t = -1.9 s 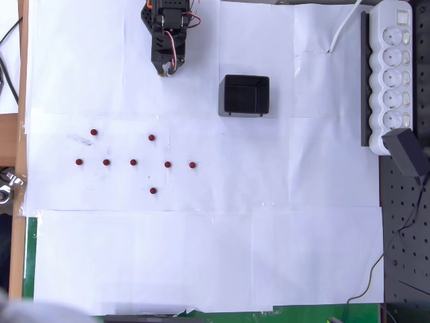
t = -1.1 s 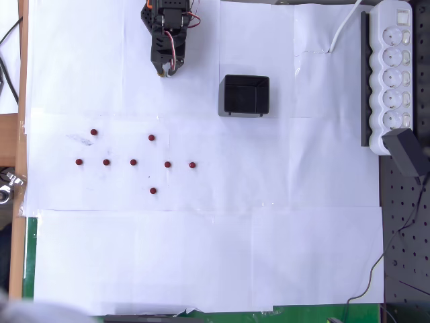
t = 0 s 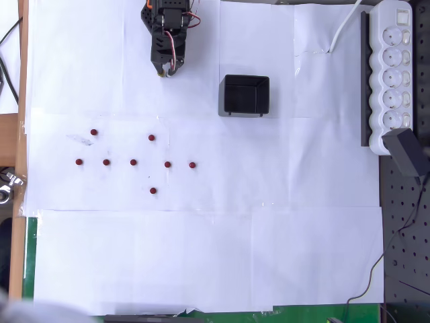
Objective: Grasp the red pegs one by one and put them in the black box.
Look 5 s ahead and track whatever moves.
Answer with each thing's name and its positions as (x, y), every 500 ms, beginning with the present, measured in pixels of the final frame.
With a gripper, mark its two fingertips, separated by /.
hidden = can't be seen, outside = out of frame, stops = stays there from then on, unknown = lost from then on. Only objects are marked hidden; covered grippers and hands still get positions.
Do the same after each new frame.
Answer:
red peg: (151, 137) (151, 137) (151, 137) (151, 137) (151, 137) (151, 138) (152, 139) (152, 139) (152, 140) (151, 137) (170, 121)
black robot gripper: (162, 75)/(169, 75) (159, 83)/(166, 83) (157, 92)/(165, 93) (154, 103)/(165, 104) (151, 114)/(165, 116) (149, 124)/(166, 126) (148, 131)/(167, 134) (148, 137)/(165, 140) (148, 139)/(161, 141) (147, 137)/(156, 138) (165, 120)/(175, 121)

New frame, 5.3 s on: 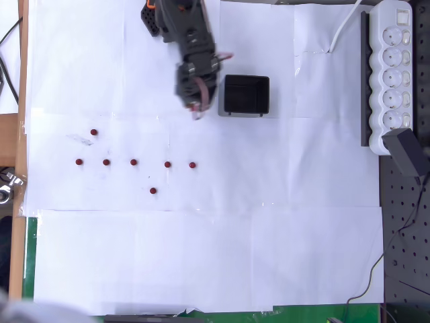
red peg: (192, 107) (225, 105) (251, 105) (250, 105) (243, 100) (233, 94) (227, 88) stops
black robot gripper: (188, 107)/(198, 107) (221, 103)/(234, 105) (244, 100)/(262, 104) (194, 97)/(213, 102) (142, 104)/(158, 110) (99, 114)/(112, 124) (94, 125)/(108, 135) (91, 131)/(104, 141) (90, 132)/(102, 141) (89, 132)/(100, 141) (93, 127)/(101, 133)

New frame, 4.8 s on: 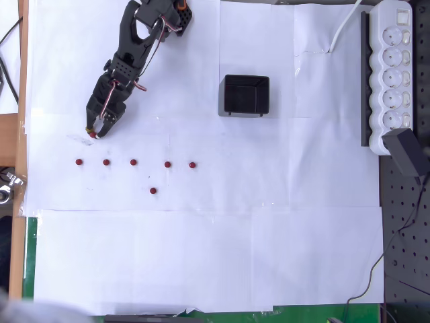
red peg: (93, 135) (104, 120) (196, 117) (237, 106) (242, 105) (234, 108) stops
black robot gripper: (89, 132)/(97, 137) (101, 118)/(109, 123) (191, 116)/(201, 116) (231, 104)/(242, 106) (241, 99)/(257, 102) (222, 108)/(242, 111) (197, 124)/(217, 125) (182, 138)/(203, 138) (182, 149)/(203, 149) (183, 157)/(203, 157) (184, 161)/(204, 161)

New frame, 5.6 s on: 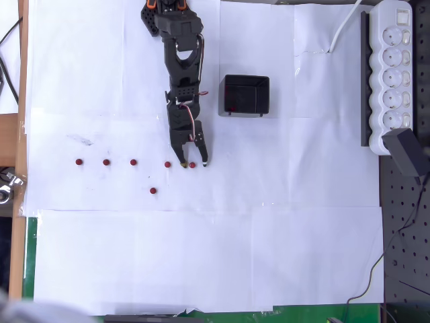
red peg: (232, 108) (232, 108) (232, 108) (232, 108) (232, 108) (231, 106) (230, 99) stops
red peg: (192, 165) (192, 165) (194, 158) (215, 132) (240, 103) (239, 101) (231, 93) stops
black robot gripper: (185, 166)/(205, 166) (186, 166)/(201, 165) (189, 159)/(199, 158) (210, 132)/(220, 132) (235, 101)/(248, 103) (232, 103)/(251, 106) (206, 117)/(228, 119) (172, 134)/(190, 137) (162, 148)/(179, 152) (160, 159)/(178, 163) (162, 163)/(179, 166)

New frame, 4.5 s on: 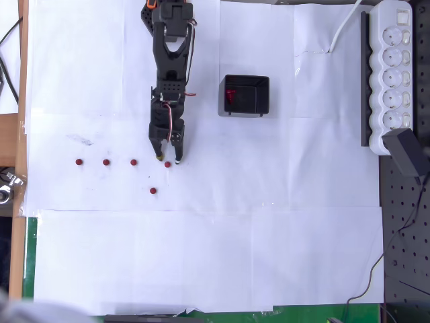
red peg: (167, 164) (167, 164) (167, 162) (166, 160) (176, 150) (230, 109) (250, 99) (237, 102) (232, 99) stops
black robot gripper: (160, 159)/(177, 163) (162, 163)/(179, 166) (162, 161)/(176, 164) (161, 160)/(173, 162) (172, 150)/(181, 150) (225, 109)/(235, 109) (244, 98)/(256, 99) (235, 103)/(251, 106) (201, 114)/(219, 119) (149, 136)/(166, 143) (137, 149)/(153, 155)

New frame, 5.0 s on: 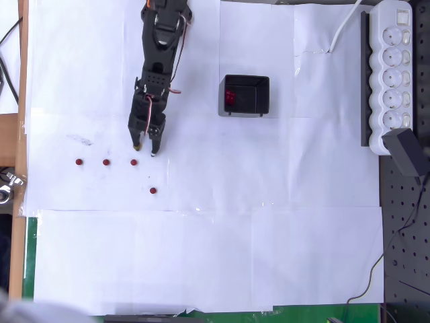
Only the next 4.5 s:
red peg: (133, 162) (133, 162) (133, 162) hidden hidden (248, 98) hidden (236, 107) (232, 104) (232, 104)
black robot gripper: (137, 149)/(153, 155) (133, 154)/(147, 160) (130, 159)/(141, 164) (141, 149)/(151, 153) (162, 129)/(172, 131) (228, 102)/(239, 104) (240, 102)/(251, 104) (230, 100)/(248, 106) (156, 121)/(174, 127) (123, 135)/(138, 143)

